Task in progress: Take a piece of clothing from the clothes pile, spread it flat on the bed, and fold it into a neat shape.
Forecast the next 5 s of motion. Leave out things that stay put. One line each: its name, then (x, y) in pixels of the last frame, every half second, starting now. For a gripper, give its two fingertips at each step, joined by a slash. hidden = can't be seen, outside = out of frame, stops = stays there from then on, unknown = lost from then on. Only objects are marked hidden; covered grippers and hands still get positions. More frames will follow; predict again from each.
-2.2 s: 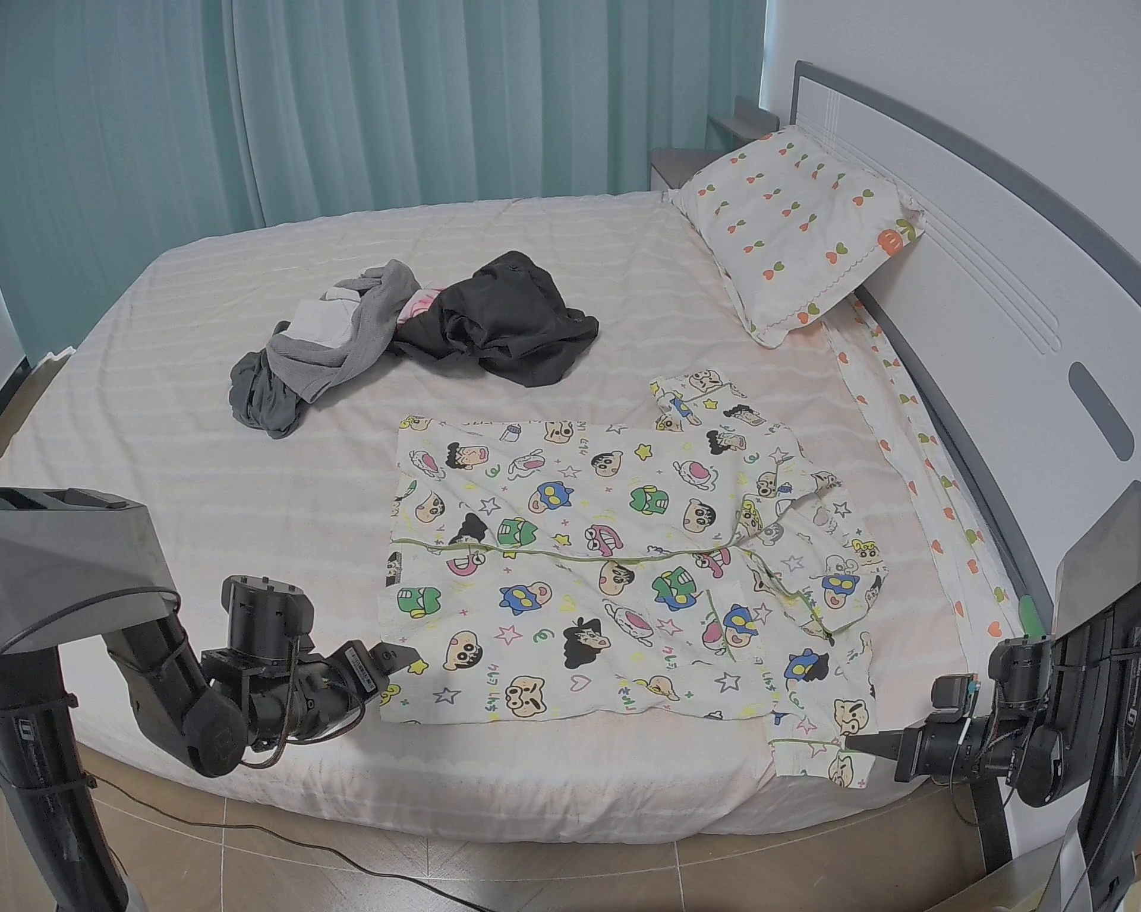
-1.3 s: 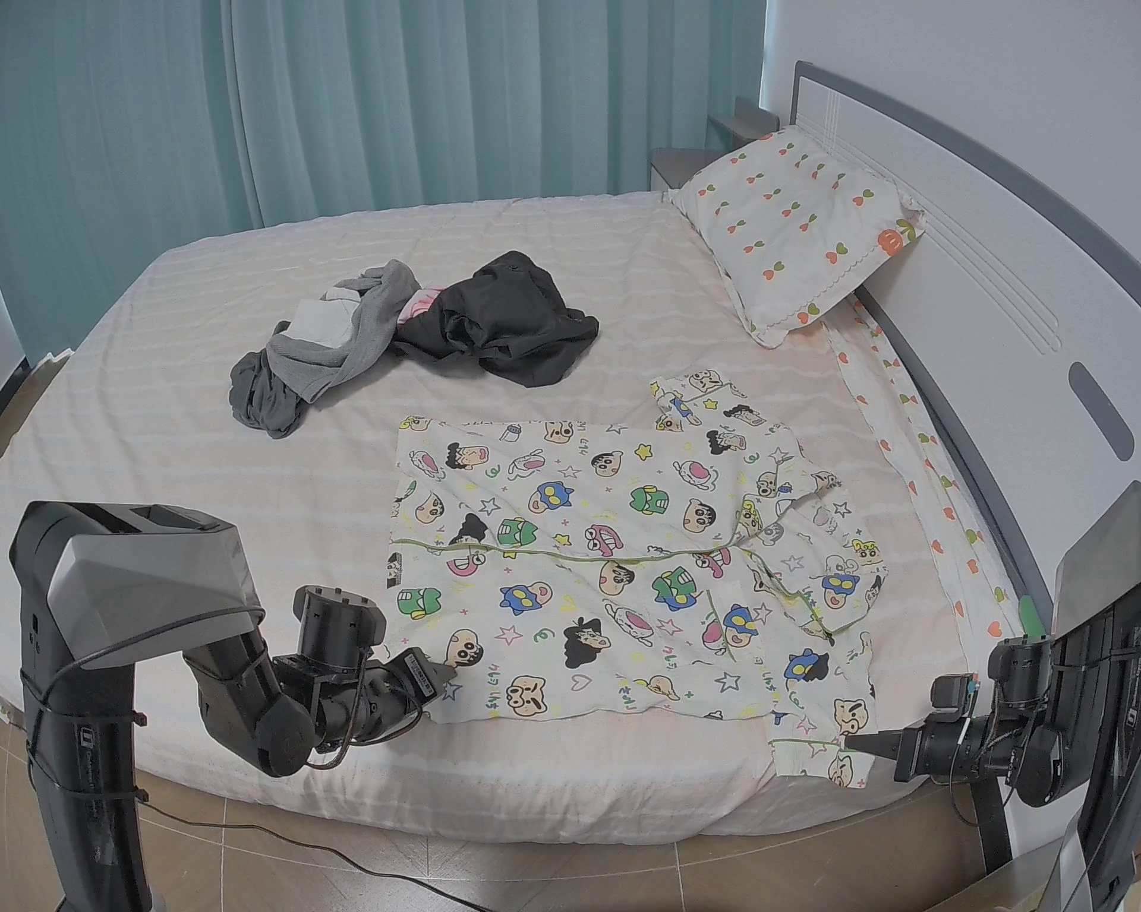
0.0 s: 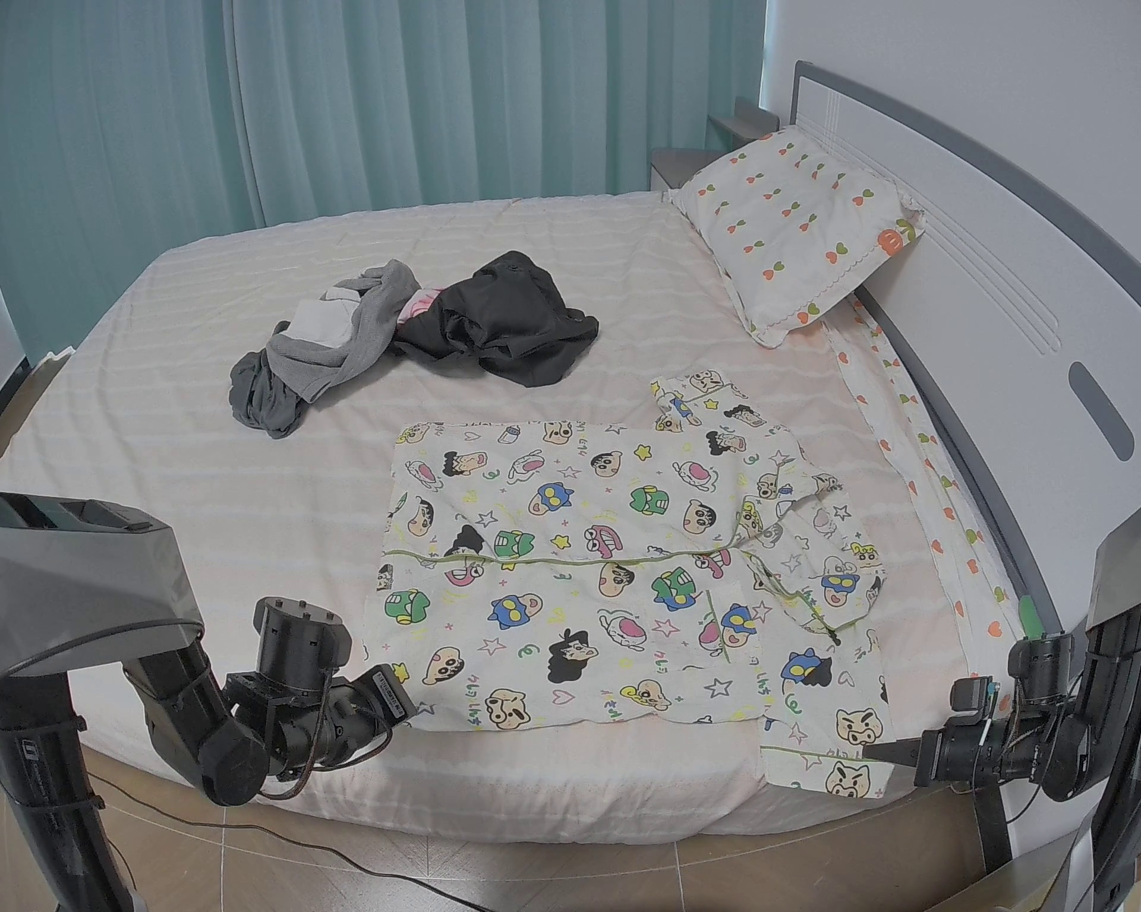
cartoon print pajama shirt: (638, 577) (637, 596) (637, 614) (636, 602) (635, 583) (635, 563) stops
robot's left gripper: (403, 702)/(406, 700) (389, 713)/(392, 711) (375, 763)/(379, 761) (381, 763)/(384, 761) (381, 663)/(384, 661) (379, 614)/(382, 612) (395, 591)/(398, 588) (356, 596)/(405, 536) (313, 614)/(349, 541) (340, 711)/(358, 628) (347, 723)/(362, 647)
robot's right gripper: (865, 754)/(867, 754) (868, 773)/(869, 773) (879, 812)/(879, 812) (882, 788)/(883, 787) (886, 678)/(887, 678) (876, 595)/(877, 595) (862, 557)/(863, 557) (851, 539)/(883, 559) (888, 513)/(914, 556) (841, 569)/(868, 620) (816, 611)/(849, 655)

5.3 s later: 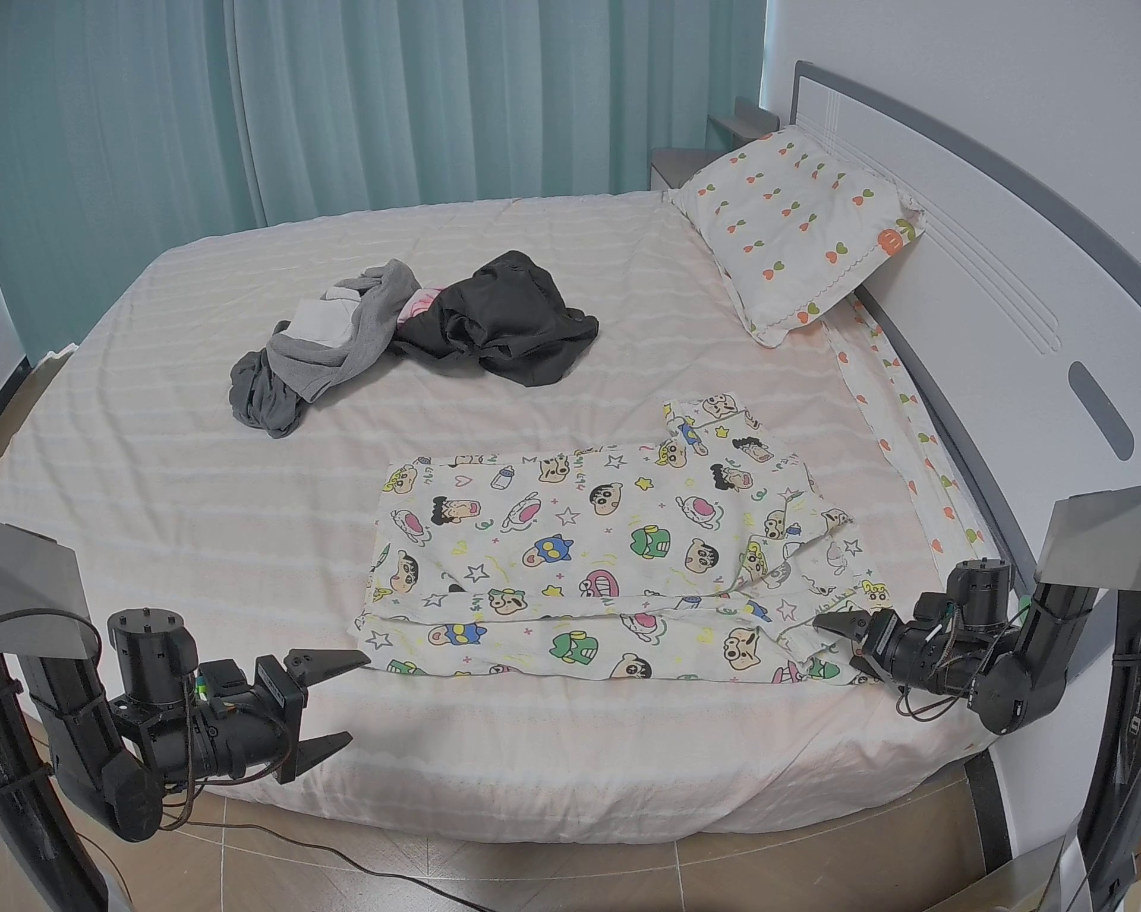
robot's right gripper: (817, 621)/(853, 661) (820, 606)/(855, 645) (801, 617)/(837, 654) (798, 598)/(832, 638) (826, 609)/(828, 610) (822, 583)/(824, 585) (822, 542)/(824, 544) (822, 521)/(823, 523) (825, 529)/(827, 531) (847, 611)/(849, 613) (828, 639)/(830, 641)

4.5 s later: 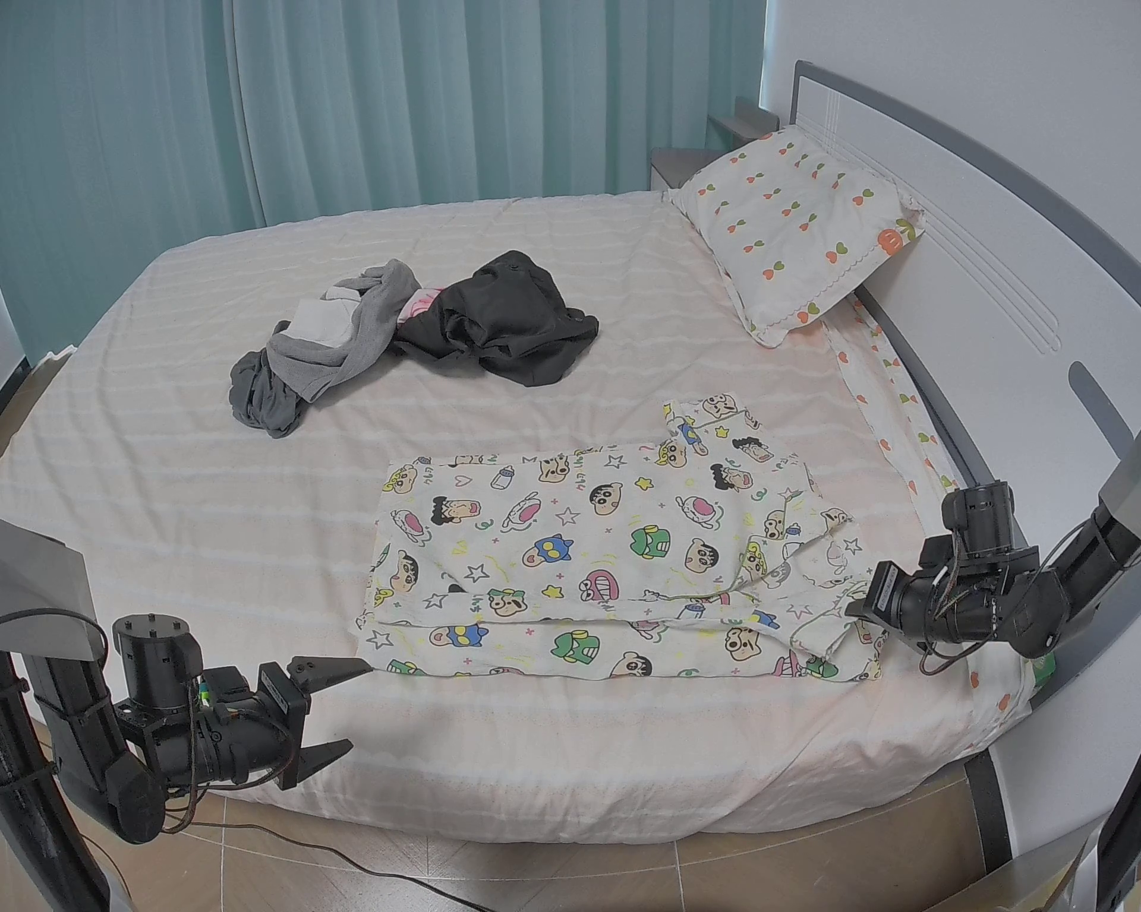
robot's right gripper: (847, 611)/(849, 613) (828, 639)/(830, 641) (811, 657)/(818, 663) (768, 642)/(827, 680) (695, 606)/(751, 652) (654, 609)/(715, 649) (647, 571)/(711, 605) (649, 536)/(712, 571) (674, 550)/(738, 589) (832, 537)/(877, 587) (845, 526)/(885, 576)

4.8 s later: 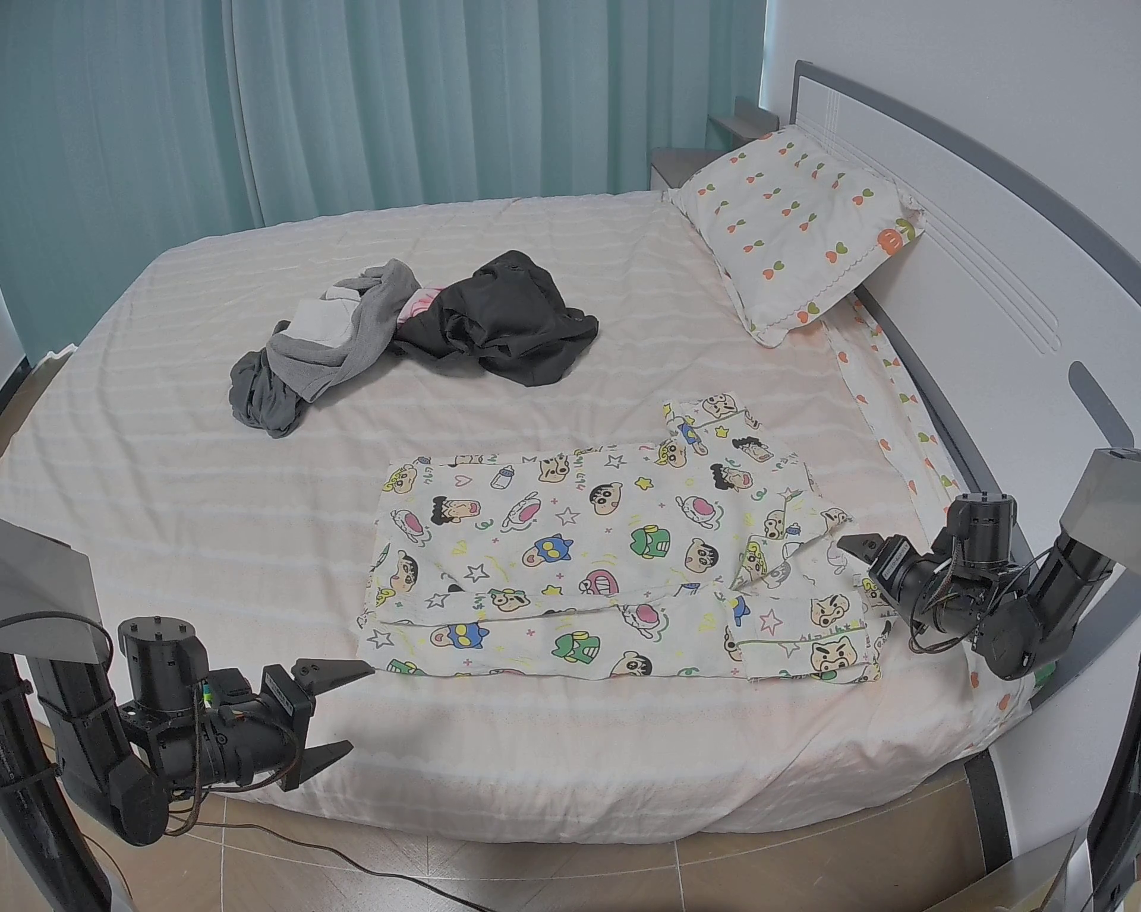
cartoon print pajama shirt: (635, 558) (635, 558) (635, 558) (635, 562) (635, 566) (636, 584) (636, 618) (638, 631) (656, 632) (697, 634) (708, 638)
robot's left gripper: (350, 743)/(369, 669) (350, 744)/(369, 670) (351, 743)/(370, 670) (357, 753)/(383, 685) (358, 753)/(384, 687) (355, 749)/(381, 682) (351, 746)/(379, 679) (354, 742)/(380, 675) (353, 743)/(379, 675) (363, 744)/(397, 681) (405, 741)/(451, 675)
robot's right gripper: (841, 545)/(882, 595) (818, 552)/(859, 599) (802, 586)/(845, 625) (820, 575)/(862, 611) (814, 590)/(857, 624) (814, 587)/(857, 621) (814, 583)/(857, 618) stops

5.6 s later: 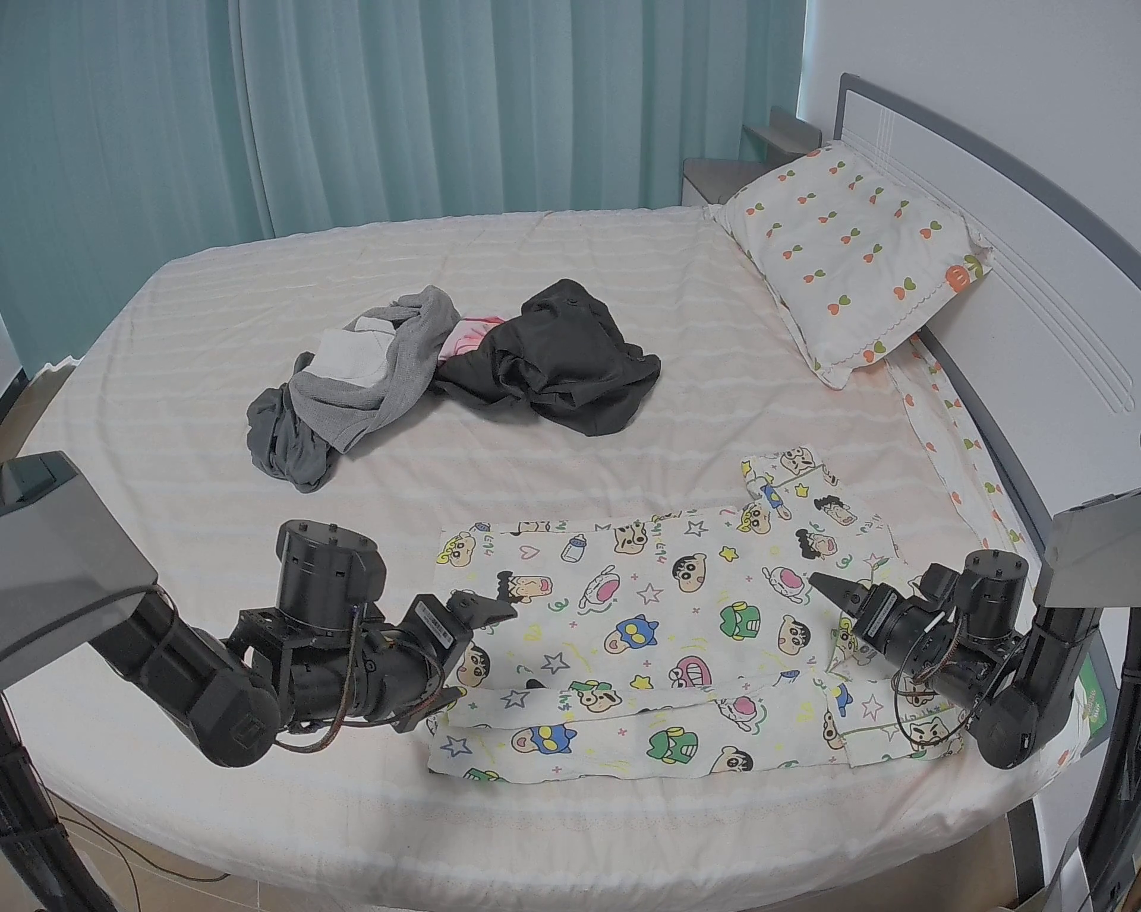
robot's left gripper: (459, 690)/(511, 614) (482, 724)/(540, 655) (487, 745)/(548, 680) (482, 697)/(541, 633) (459, 619)/(508, 549) (417, 647)/(485, 617) (428, 676)/(495, 670) (445, 681)/(513, 678) (476, 700)/(480, 700) (465, 713)/(468, 713) (462, 716)/(466, 716)
robot's right gripper: (814, 579)/(857, 613) (813, 581)/(856, 616) (810, 586)/(853, 619) (808, 590)/(851, 623) (807, 590)/(851, 623) (808, 591)/(851, 624) (805, 593)/(849, 626) (802, 594)/(846, 626) (816, 585)/(865, 609) (810, 669)/(877, 654) (836, 697)/(910, 669)

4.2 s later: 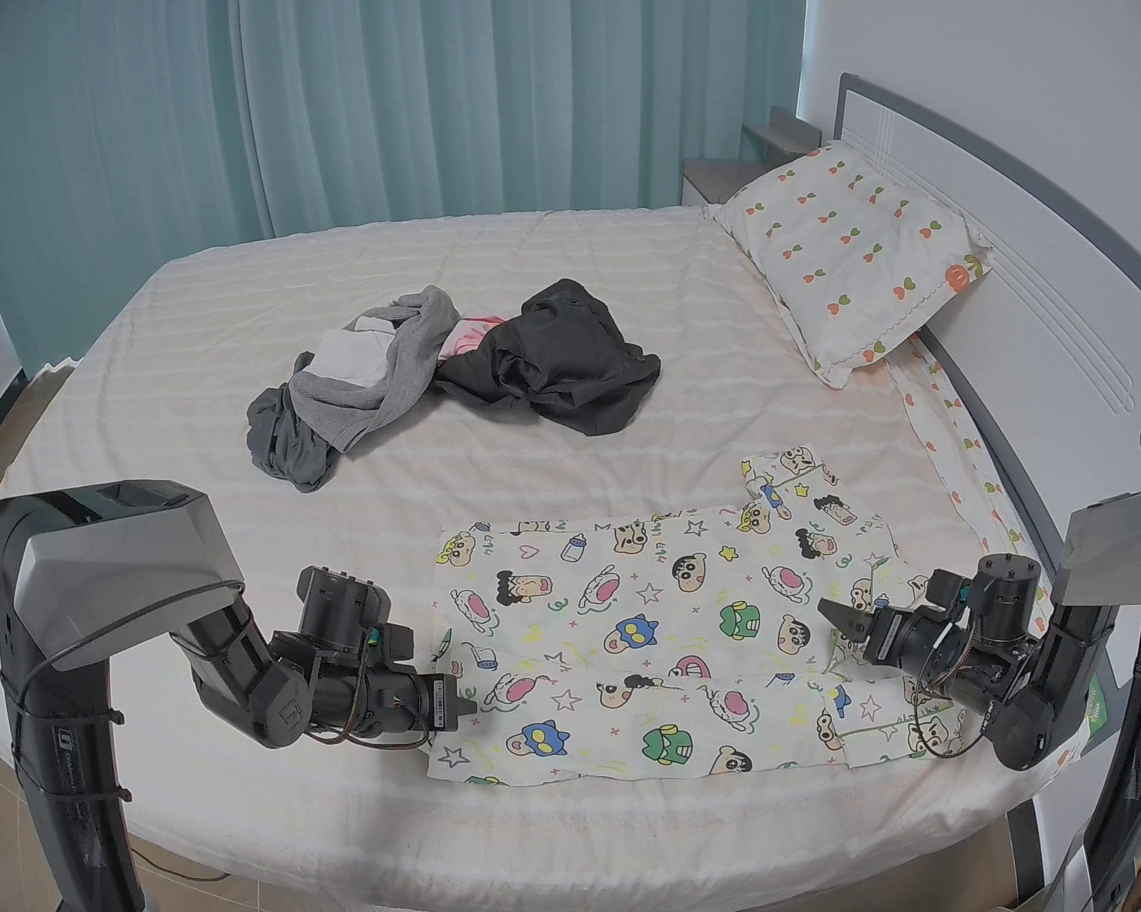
robot's left gripper: (471, 706)/(474, 706) (462, 715)/(465, 715) (466, 718)/(469, 718) (468, 719)/(471, 719) (468, 720)/(472, 720) (461, 733)/(465, 733) (450, 756)/(453, 756) (451, 786)/(455, 786) (459, 788)/(469, 787) (413, 785)/(496, 774) (422, 749)/(504, 736)
robot's right gripper: (823, 603)/(879, 613) (817, 695)/(888, 668) (854, 686)/(930, 658) (862, 710)/(938, 686) (850, 711)/(923, 696) (847, 715)/(918, 701) stops

